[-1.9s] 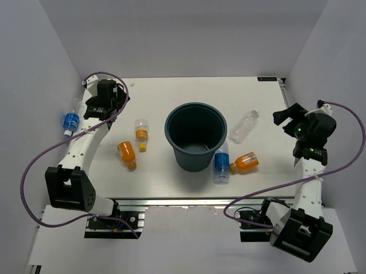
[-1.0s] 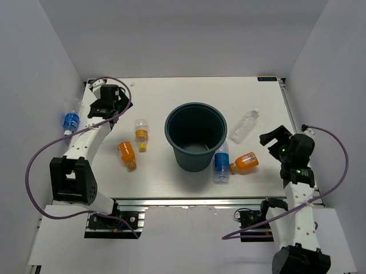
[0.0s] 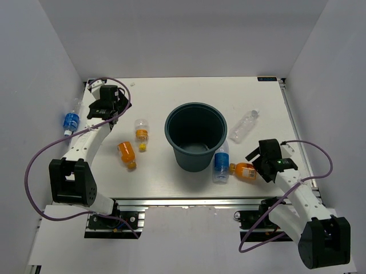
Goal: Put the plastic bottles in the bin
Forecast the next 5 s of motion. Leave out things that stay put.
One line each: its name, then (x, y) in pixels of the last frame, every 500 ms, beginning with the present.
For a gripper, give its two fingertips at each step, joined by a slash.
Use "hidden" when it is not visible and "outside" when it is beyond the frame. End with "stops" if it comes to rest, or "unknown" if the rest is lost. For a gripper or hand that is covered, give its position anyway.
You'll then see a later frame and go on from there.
orange juice bottle: (244, 171) (241, 176) (237, 178) (238, 179) (242, 150) (215, 118) (192, 132) (193, 144) (197, 145) stops
small clear bottle with yellow cap: (142, 134) (142, 134) (142, 134) (142, 134) (142, 134) (142, 134) (142, 134) (142, 134) (142, 133) (141, 122) (166, 100)
robot's left gripper: (110, 114)/(125, 104) (109, 115)/(123, 104) (110, 115)/(125, 104) (110, 115)/(125, 105) (111, 115)/(125, 105) (114, 122)/(128, 110) (120, 129)/(134, 118) (127, 130)/(141, 121) (134, 132)/(148, 126) (136, 122)/(147, 118) (142, 73)/(155, 68)
robot's right gripper: (250, 160)/(262, 173) (246, 155)/(260, 167) (231, 163)/(247, 166) (228, 178)/(244, 181) (236, 159)/(249, 164) (200, 107)/(212, 103) (193, 116)/(207, 109) (203, 106)/(220, 99) (237, 116)/(254, 118) (243, 130)/(258, 136) (243, 133)/(258, 140)

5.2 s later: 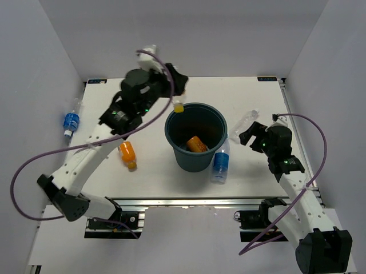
small clear bottle with yellow cap: (178, 91) (191, 149) (190, 144) (185, 147) (185, 148) (184, 147) (182, 145) stops
blue-label bottle with blue cap: (220, 161) (220, 161) (220, 162) (229, 161) (232, 140) (219, 101) (199, 124) (194, 135) stops
orange juice bottle: (128, 155) (128, 155) (128, 155) (128, 155) (128, 155) (128, 155) (128, 155) (128, 155) (127, 156) (127, 135) (167, 93)
robot's left gripper: (173, 77)/(187, 77) (190, 106)/(209, 112) (135, 99)/(155, 93) (120, 121)/(136, 111) (121, 123)/(136, 113) (121, 123)/(136, 113) (117, 131)/(131, 118) (115, 154)/(128, 141) (120, 162)/(131, 152) (118, 135)/(127, 125) (163, 89)/(176, 85)
robot's right gripper: (240, 135)/(256, 140) (234, 140)/(250, 143) (219, 149)/(235, 150) (220, 154)/(233, 157) (227, 135)/(239, 139) (219, 87)/(232, 88) (187, 113)/(201, 107) (205, 99)/(222, 94) (235, 117)/(253, 120) (247, 121)/(264, 128) (246, 123)/(263, 131)

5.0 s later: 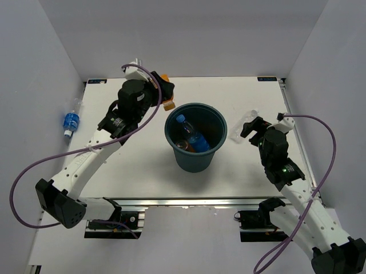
orange juice bottle: (165, 92) (193, 117) (190, 149) stops
clear unlabelled bottle with white cap: (244, 126) (244, 126) (244, 126) (244, 126) (244, 126) (245, 126) (240, 113) (219, 101) (190, 128) (187, 131) (187, 131)
robot's left gripper: (160, 89)/(173, 84) (187, 104)/(204, 107) (176, 103)/(195, 104) (128, 102)/(144, 94) (124, 111)/(138, 101) (119, 113)/(133, 103) (119, 120)/(133, 110) (120, 122)/(134, 111) (116, 120)/(130, 110) (89, 99)/(107, 92) (71, 117)/(87, 114)
robot's right gripper: (246, 123)/(263, 131) (246, 126)/(263, 134) (246, 127)/(264, 135) (247, 128)/(263, 136) (244, 113)/(258, 122) (243, 121)/(255, 129) (243, 108)/(255, 113) (200, 100)/(211, 91) (189, 120)/(200, 106) (209, 102)/(225, 93) (243, 100)/(260, 99)

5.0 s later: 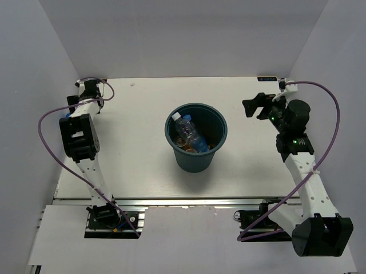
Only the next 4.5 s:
blue-label bottle with white cap: (72, 118) hidden hidden hidden hidden (144, 68) (202, 100) (206, 112) (208, 125) (208, 127)
robot's left gripper: (70, 117)/(86, 114) (66, 115)/(81, 114) (65, 113)/(80, 114) (66, 115)/(76, 115) (68, 105)/(78, 104) (135, 63)/(146, 62) (202, 94)/(211, 96) (202, 107)/(217, 110) (193, 103)/(210, 106) (119, 94)/(135, 83)
robot's right gripper: (244, 100)/(261, 99) (248, 99)/(266, 100) (253, 100)/(271, 104) (258, 99)/(276, 104) (256, 107)/(273, 112) (250, 116)/(265, 122) (250, 119)/(266, 124) (250, 121)/(266, 126) stops

